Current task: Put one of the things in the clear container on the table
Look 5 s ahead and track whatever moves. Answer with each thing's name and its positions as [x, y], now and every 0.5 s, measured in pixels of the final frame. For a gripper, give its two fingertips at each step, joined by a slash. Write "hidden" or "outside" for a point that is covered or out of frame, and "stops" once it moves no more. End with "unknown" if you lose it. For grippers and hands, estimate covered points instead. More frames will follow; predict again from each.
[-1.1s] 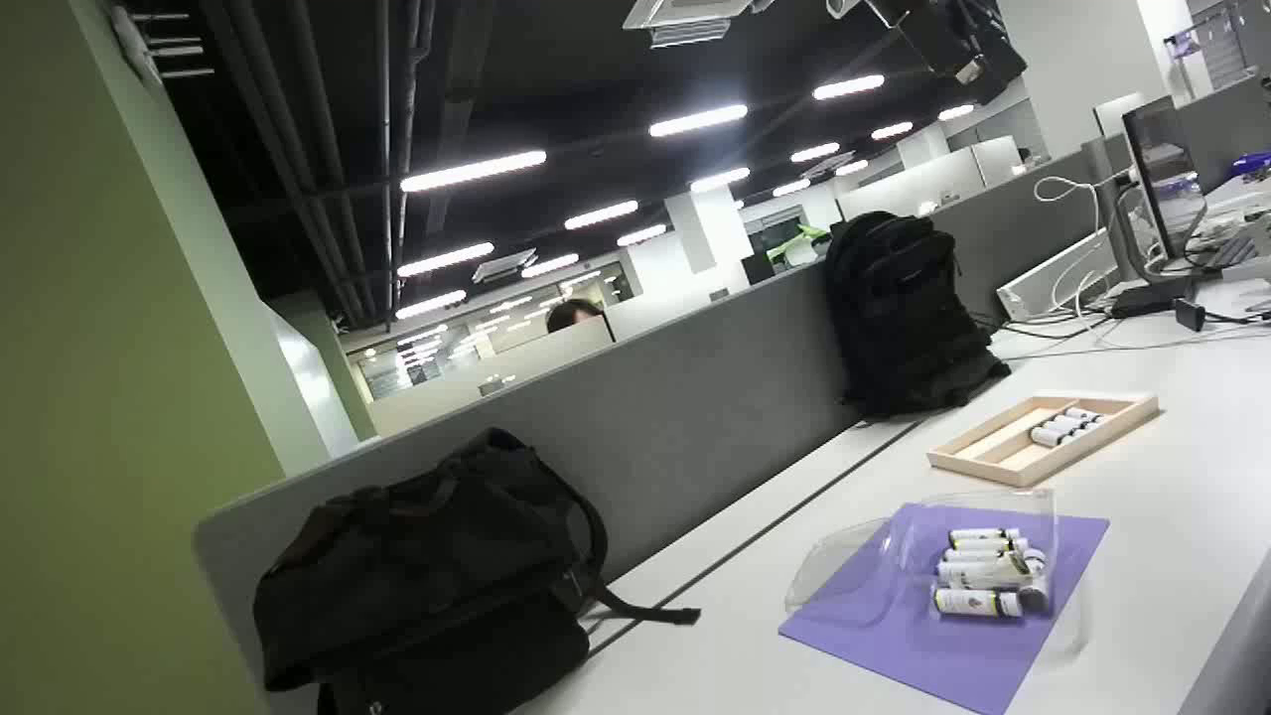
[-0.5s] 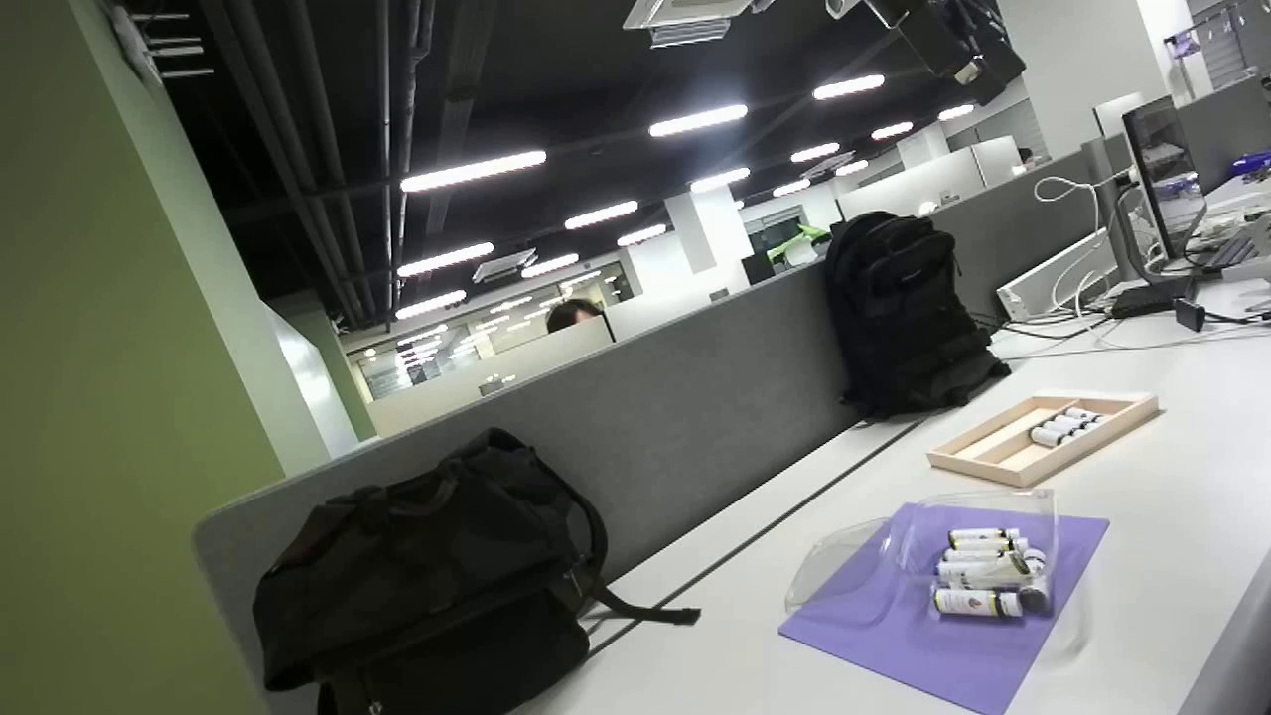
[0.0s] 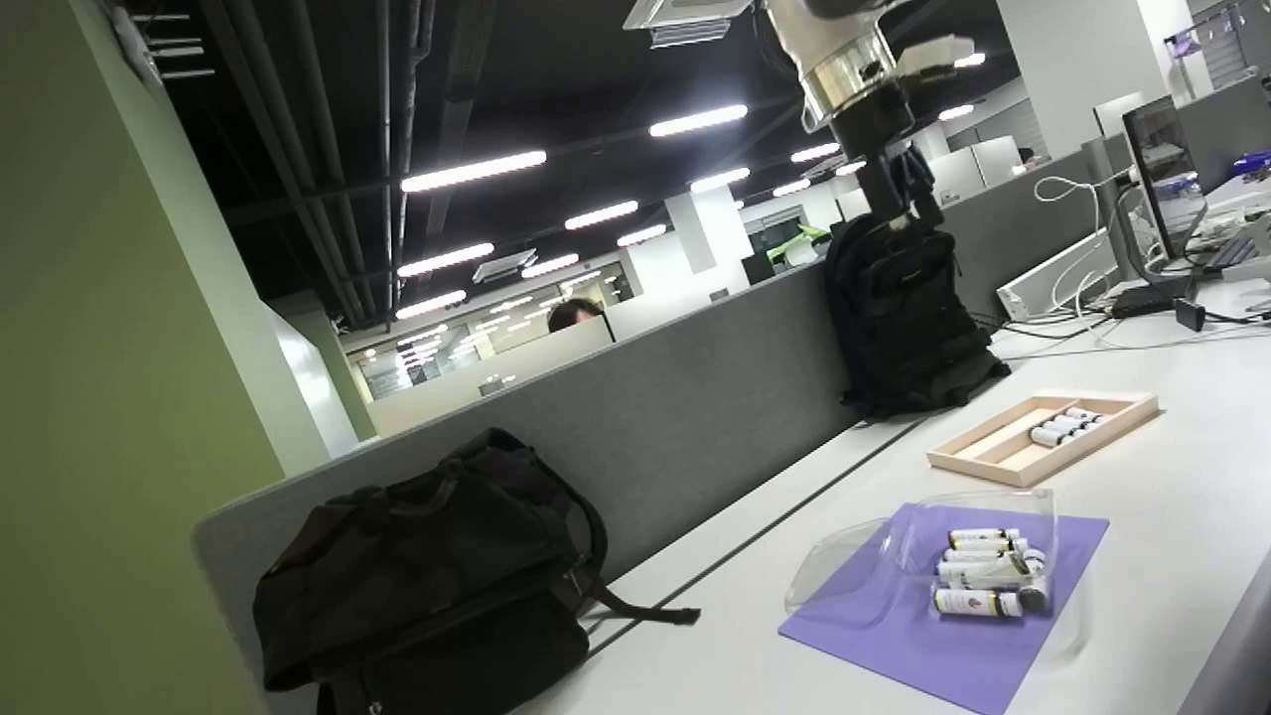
white tube with green label: [995, 572] [995, 572] [995, 572] [995, 572] [995, 572] [993, 571] [986, 566] [980, 543] [1001, 496] [1052, 496] [1045, 490]
clear plastic container: [941, 576] [941, 576] [941, 576] [941, 576] [941, 576] [941, 576] [941, 576] [941, 576] [950, 555] [972, 518] [978, 534]
white tube with yellow band: [977, 602] [977, 602] [977, 602] [977, 602] [977, 602] [977, 601] [975, 598] [975, 600] [977, 573] [988, 525] [1004, 544]
white tube with dark cap: [1033, 582] [1033, 582] [1033, 582] [1033, 582] [1033, 582] [1033, 582] [1033, 582] [1033, 582] [1035, 567] [1044, 540] [1058, 550]
gripper: [930, 227]/[913, 246] [900, 399]/[898, 421] [921, 482]/[926, 508] [926, 487]/[931, 514] [965, 536]/[976, 569] [979, 557]/[990, 587] [991, 567]/[996, 581] [988, 539]/[992, 552] [1015, 493]/[1015, 506] [1070, 496]/[1067, 511] [1065, 493]/[1060, 507]

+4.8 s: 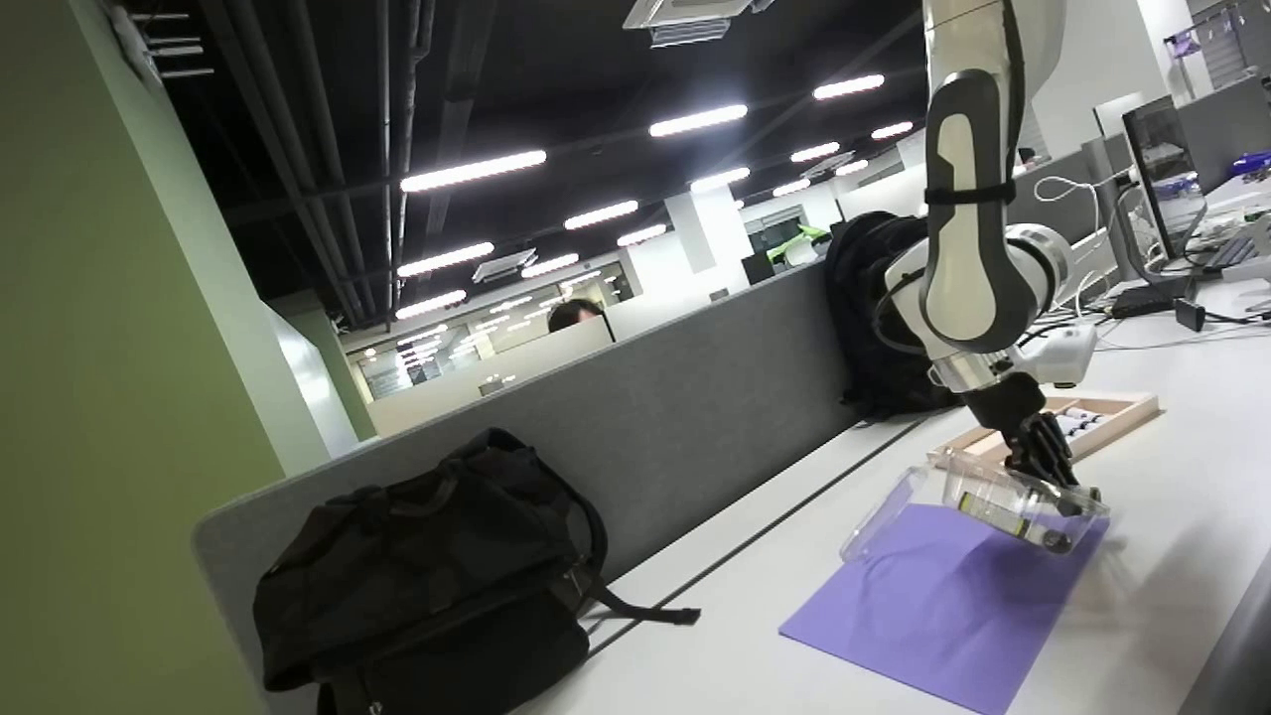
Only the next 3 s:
white tube with green label: [1062, 498] [1018, 477] [1038, 469] [1085, 459] [1104, 461] [1110, 466] [1091, 470]
clear plastic container: [987, 514] [964, 564] stops
white tube with yellow band: [1001, 518] [1007, 581] [1009, 594] stops
white tube with dark cap: [1057, 536] [1060, 571] stops
gripper: [1073, 497]/[1069, 512] [1031, 478]/[1027, 492] [1040, 469]/[1036, 483] [1098, 463]/[1093, 479] [1123, 462]/[1115, 479] [1125, 467]/[1117, 483] [1104, 469]/[1094, 484]

